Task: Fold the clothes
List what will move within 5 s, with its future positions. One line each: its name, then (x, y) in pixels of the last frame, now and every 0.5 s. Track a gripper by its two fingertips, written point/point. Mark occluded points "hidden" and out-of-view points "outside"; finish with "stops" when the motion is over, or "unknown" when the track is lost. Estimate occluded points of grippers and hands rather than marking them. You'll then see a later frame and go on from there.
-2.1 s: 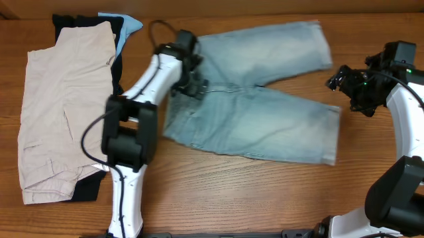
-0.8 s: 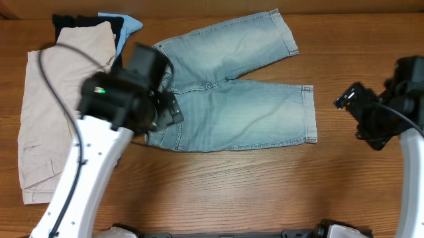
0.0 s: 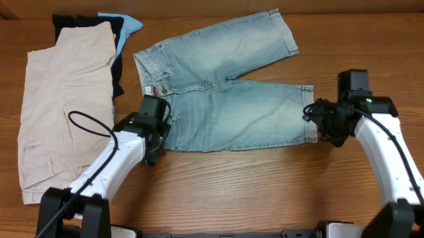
light blue denim shorts: (224, 87) (224, 87) (224, 87) (224, 87) (224, 92) (225, 103) (227, 106) (224, 94) (219, 85) (218, 78) (210, 78)
robot's left gripper: (150, 154)/(160, 132) (159, 141)/(161, 138) (160, 139)/(161, 139) (160, 139)/(161, 139) (160, 142)/(161, 141) (154, 150)/(155, 149) (157, 167)/(158, 166) (153, 131)/(154, 130) (140, 96)/(140, 96) (138, 88)/(138, 88) (121, 82)/(137, 54)
robot's right gripper: (306, 118)/(325, 134) (306, 123)/(322, 137) (302, 132)/(316, 145) (302, 131)/(313, 141) (304, 141)/(305, 142) (323, 138)/(324, 138) (332, 137)/(333, 138) (319, 83)/(321, 84) (291, 58)/(293, 60) (292, 47)/(293, 48) (275, 28)/(300, 38)

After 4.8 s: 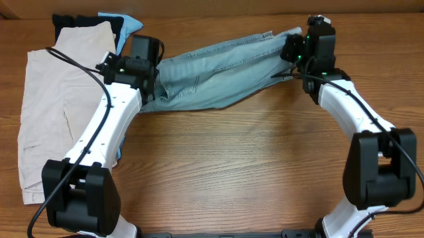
light blue denim shorts: (215, 75) (208, 78) (206, 79) (220, 86) (233, 94) (245, 101) (249, 102) (253, 103) (251, 103) (248, 103) (247, 103)
robot's left gripper: (132, 84)/(137, 75) (111, 74)/(131, 48) (115, 82)/(141, 62) (116, 86)/(144, 68) (116, 97)/(145, 81) (132, 98)/(164, 89) (168, 99)/(168, 99) (180, 94)/(180, 94) (177, 94)/(193, 93) (163, 92)/(193, 93) (135, 93)/(163, 89)
robot's right gripper: (287, 37)/(295, 40) (273, 44)/(299, 55) (278, 67)/(292, 72) (280, 79)/(290, 82) (292, 102)/(302, 105) (318, 131)/(329, 138) (332, 95)/(353, 106) (332, 93)/(353, 105) (332, 94)/(353, 105) (325, 99)/(346, 109) (320, 106)/(331, 111)

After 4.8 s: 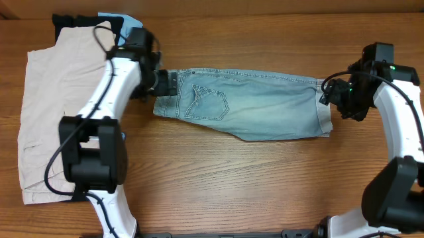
light blue denim shorts: (247, 103) (247, 103) (247, 103) (247, 103) (251, 103) (245, 106) (233, 98) (224, 90) (231, 92) (247, 98) (254, 99)
robot's left gripper: (146, 94)/(175, 91) (136, 90)/(161, 87) (136, 93)/(163, 90) (154, 98)/(178, 96) (184, 99)/(185, 99) (178, 101)/(178, 101) (167, 68)/(168, 68) (163, 56)/(164, 56) (186, 57)/(187, 57) (238, 64)/(239, 64) (253, 77)/(267, 81)
robot's right gripper: (320, 101)/(341, 111) (320, 104)/(321, 104) (316, 110)/(317, 111) (316, 110)/(317, 111) (317, 111)/(318, 112) (313, 114)/(314, 114) (290, 102)/(290, 102) (284, 108)/(284, 108) (283, 105)/(283, 105) (282, 104)/(282, 104) (320, 49)/(329, 54)

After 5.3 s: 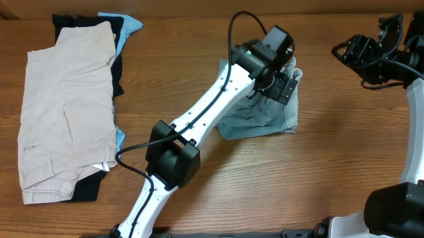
light blue denim shorts: (258, 100) (260, 99) (260, 99) (275, 92) (310, 72) (345, 53) (365, 42) (361, 42) stops
robot's left gripper: (258, 82)/(287, 94) (205, 16)/(243, 22) (170, 29)/(209, 32) (168, 36)/(207, 40) (167, 37)/(206, 41) (168, 38)/(206, 41) (174, 42)/(210, 45) (169, 40)/(205, 43) stops
robot's right gripper: (332, 53)/(349, 65) (302, 72)/(328, 85) (285, 103)/(313, 113) (281, 118)/(289, 123) (289, 85)/(290, 88) (366, 74)/(365, 78) (357, 59)/(357, 71) (373, 30)/(384, 56) outside outside (343, 77)/(384, 78)

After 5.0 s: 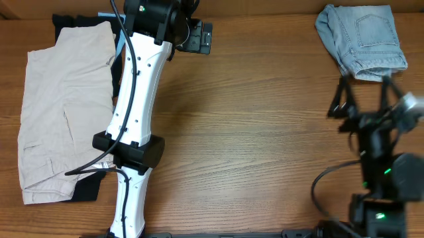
robot's left gripper: (168, 39)/(205, 43) (168, 39)/(205, 43) (168, 39)/(205, 43) (165, 38)/(202, 43) (146, 32)/(183, 44) (69, 37)/(122, 36) (103, 83)/(144, 83) (116, 123)/(152, 123) (124, 146)/(156, 145) (115, 139)/(150, 138) (110, 143)/(146, 141)
robot's right gripper: (343, 77)/(384, 78) (306, 129)/(340, 124) (301, 135)/(333, 134) stops

